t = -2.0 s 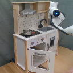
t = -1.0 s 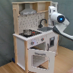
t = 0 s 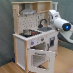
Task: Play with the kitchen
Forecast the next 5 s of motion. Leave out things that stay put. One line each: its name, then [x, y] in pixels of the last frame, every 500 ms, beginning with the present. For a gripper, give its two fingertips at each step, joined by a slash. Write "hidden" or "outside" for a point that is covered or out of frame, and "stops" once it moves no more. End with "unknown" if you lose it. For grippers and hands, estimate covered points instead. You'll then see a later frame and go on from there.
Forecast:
gripper: [49, 15]/[50, 22] [50, 18]/[51, 25] [49, 24]/[52, 30] [46, 32]/[49, 37] [42, 41]/[47, 43] [41, 47]/[46, 48] [39, 54]/[44, 54] [39, 56]/[43, 57] [39, 57]/[43, 59] [39, 56]/[42, 59] [39, 55]/[42, 58]

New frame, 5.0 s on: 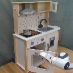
white oven door with window and gray handle: [41, 62] [41, 62] [41, 61] [41, 60] [40, 59] [39, 58] [38, 56] [37, 56] stops
gripper: [39, 55]/[42, 58] [40, 56]/[43, 60] [41, 55]/[43, 60] [43, 52]/[45, 57] [45, 49]/[47, 54] [44, 47]/[46, 52] [41, 47]/[43, 52] [40, 45]/[42, 49] [41, 43]/[43, 47] [42, 41]/[44, 46] [43, 40]/[45, 45]

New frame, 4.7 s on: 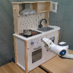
gripper: [42, 41]/[45, 45] [42, 41]/[45, 45] [41, 42]/[45, 45] [38, 44]/[42, 47] [35, 45]/[39, 47] [33, 43]/[37, 46] [32, 42]/[35, 45] [31, 42]/[34, 45] [30, 42]/[33, 46] [32, 44]/[32, 44] [32, 44]/[32, 44]

